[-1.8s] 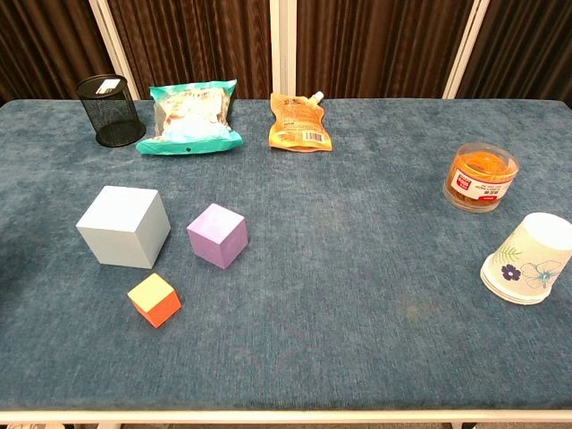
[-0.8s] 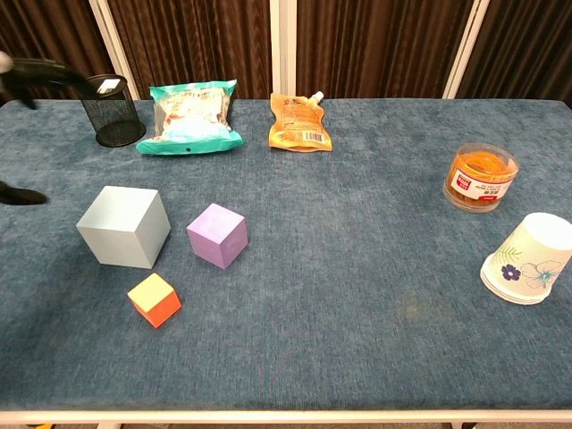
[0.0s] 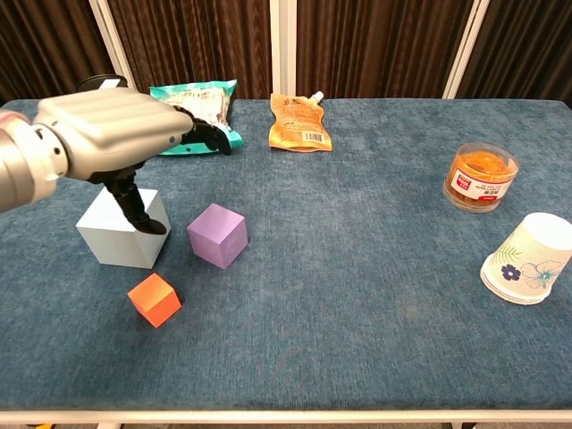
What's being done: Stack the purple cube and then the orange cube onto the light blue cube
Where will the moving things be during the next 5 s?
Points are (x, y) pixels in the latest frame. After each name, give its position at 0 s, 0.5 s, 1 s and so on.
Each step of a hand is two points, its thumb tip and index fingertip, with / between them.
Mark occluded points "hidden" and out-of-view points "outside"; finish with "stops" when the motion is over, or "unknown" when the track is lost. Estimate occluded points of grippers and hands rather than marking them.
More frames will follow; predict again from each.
purple cube: (218, 235) (218, 235) (218, 235) (216, 237) (223, 226) (200, 190) (152, 152) (129, 164) (126, 177) (122, 192) (116, 194)
robot hand: (166, 231)/(228, 153) (171, 247)/(231, 182) (183, 259)/(241, 205) (191, 254)/(233, 214) (203, 239)/(236, 202) (180, 201)/(212, 162) (133, 162)/(162, 122) (110, 173)/(136, 136) (106, 187)/(135, 150) (101, 202)/(134, 163) (95, 204)/(128, 165)

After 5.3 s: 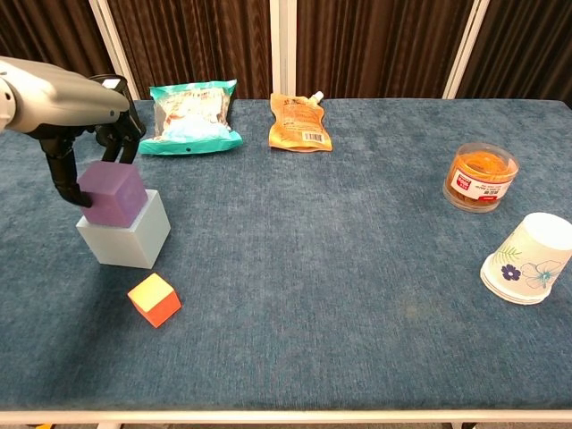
robot hand: (91, 203)/(123, 164) (96, 202)/(151, 143) (48, 167)/(118, 95) outside (51, 136)/(161, 50) (64, 247)/(184, 219) (101, 283)/(212, 273) (121, 308)/(218, 295) (129, 316)/(212, 300) (129, 315)/(203, 295) (130, 318)/(199, 296)

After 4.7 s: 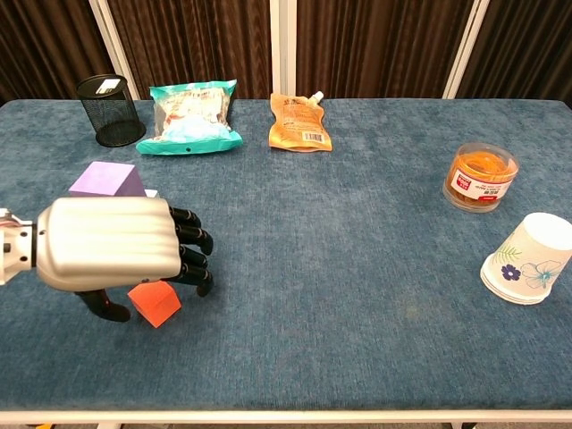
orange cube: (155, 299) (155, 299) (151, 301) (156, 300) (149, 280) (129, 211) (112, 170) (101, 163) (95, 158) (95, 159) (95, 164)
robot hand: (130, 315)/(200, 294) (130, 320)/(198, 298) (130, 313)/(189, 296) (139, 311)/(189, 295) (132, 292)/(182, 270) (115, 225)/(165, 194) (100, 184)/(148, 155) (89, 175)/(137, 152) (84, 168)/(130, 147) (82, 175)/(138, 149) (74, 192)/(175, 140)

